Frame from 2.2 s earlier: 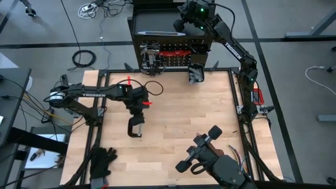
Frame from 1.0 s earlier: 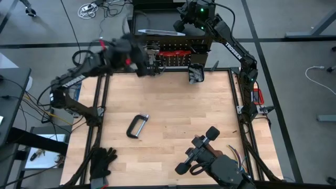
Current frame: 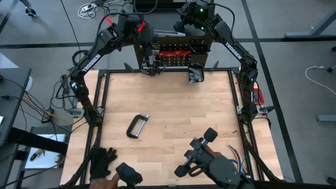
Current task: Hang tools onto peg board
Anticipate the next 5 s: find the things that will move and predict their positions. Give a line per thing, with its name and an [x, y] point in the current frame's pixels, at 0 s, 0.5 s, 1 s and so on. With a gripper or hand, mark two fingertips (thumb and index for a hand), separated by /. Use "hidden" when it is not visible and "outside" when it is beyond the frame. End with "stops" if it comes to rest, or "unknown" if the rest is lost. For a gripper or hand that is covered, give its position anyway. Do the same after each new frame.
silver spirit level: [162, 33] [162, 33] [162, 33] [162, 33] [161, 33] [162, 32] [164, 31] [169, 33] [172, 38] [175, 47] [177, 67]
hand on the right: [196, 156]/[194, 138] [196, 156]/[194, 138] [196, 156]/[194, 138] [196, 156]/[194, 137] [204, 156]/[201, 137] [218, 163]/[212, 145] [223, 173]/[213, 158] outside outside outside outside
robot's left gripper: [151, 29]/[154, 39] [149, 26]/[152, 36] [150, 25]/[152, 35] [150, 32]/[151, 34] [150, 32]/[150, 33] [150, 32]/[151, 33] [152, 31]/[153, 32] [157, 29]/[157, 30] [163, 38]/[163, 39] [163, 39]/[164, 47] [165, 67]/[165, 80]
robot's right gripper: [176, 13]/[176, 13] [175, 13]/[176, 13] [175, 13]/[176, 13] [175, 13]/[175, 12] [176, 10]/[176, 10] [182, 8]/[185, 4] [183, 32]/[184, 27] [186, 32]/[187, 25] [182, 41]/[183, 38] [182, 48]/[182, 45] [189, 67]/[189, 65]

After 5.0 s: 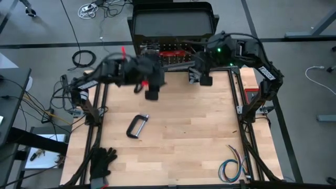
silver spirit level: [177, 67] [179, 91] [181, 115] [184, 119] [196, 118] [201, 119] [204, 121] stops
robot's left gripper: [165, 67]/[165, 80] [166, 98]/[165, 106] [162, 124]/[162, 132] [157, 138]/[159, 146] [148, 128]/[153, 134] [146, 129]/[150, 133] [148, 134]/[150, 138] [149, 136]/[152, 140] [154, 137]/[155, 141] [155, 121]/[157, 124] [151, 111]/[154, 114]
robot's right gripper: [189, 67]/[189, 65] [191, 93]/[191, 91] [188, 117]/[188, 115] [188, 124]/[189, 122] [196, 123]/[198, 122] [208, 124]/[209, 123] [209, 125]/[212, 123] [206, 129]/[215, 123] [199, 129]/[207, 120] [191, 111]/[195, 104] [189, 97]/[193, 89]

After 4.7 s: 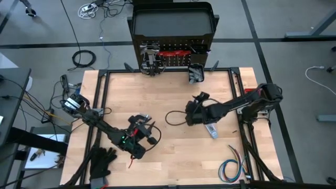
gray bolt: [195, 76] [195, 76] [195, 76] [195, 76] [195, 79] [194, 91] [189, 109] [185, 127] stops
robot's left gripper: [152, 118]/[155, 121] [152, 107]/[155, 110] [150, 102]/[153, 104] stops
robot's right gripper: [189, 104]/[193, 97] [187, 93]/[190, 84] [189, 88]/[192, 80] [190, 84]/[192, 79] [192, 81]/[193, 79] [186, 99]/[186, 98] [181, 123]/[181, 122] [186, 119]/[188, 114] [196, 96]/[199, 89] [195, 90]/[197, 83] [192, 81]/[194, 74]

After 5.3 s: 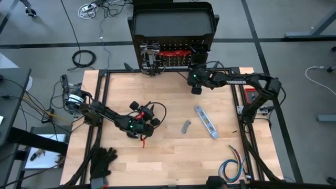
gray bolt: hidden hidden hidden [198, 86] hidden [188, 124] stops
robot's right gripper: [192, 81]/[194, 74] [192, 79]/[192, 78] [193, 78]/[193, 76] [195, 91]/[195, 89] [186, 122]/[186, 120] [188, 117]/[189, 111] [197, 86]/[200, 80] [194, 84]/[195, 76] [194, 81]/[195, 74] [195, 79]/[195, 73] [194, 78]/[194, 72]

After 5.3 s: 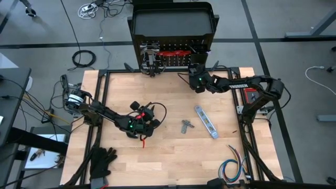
gray bolt: hidden hidden [193, 88] [187, 123] [184, 126] [182, 127] stops
robot's right gripper: [194, 75]/[194, 74] [194, 76]/[194, 75] [193, 92]/[193, 90] [189, 122]/[189, 120] [187, 130]/[187, 127] [196, 111]/[198, 103] [197, 87]/[200, 80] [194, 82]/[197, 74] [197, 80]/[199, 73] [197, 76]/[198, 75] [198, 79]/[199, 78]

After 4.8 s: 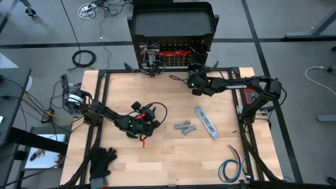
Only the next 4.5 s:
robot's right gripper: [197, 77]/[197, 76] [191, 106]/[192, 105] [185, 135]/[185, 133] [193, 125]/[193, 119] [202, 91]/[204, 84] [199, 83]/[202, 74] [200, 80]/[202, 73] [200, 76]/[201, 70] [206, 73]/[208, 67] [200, 82]/[203, 76]

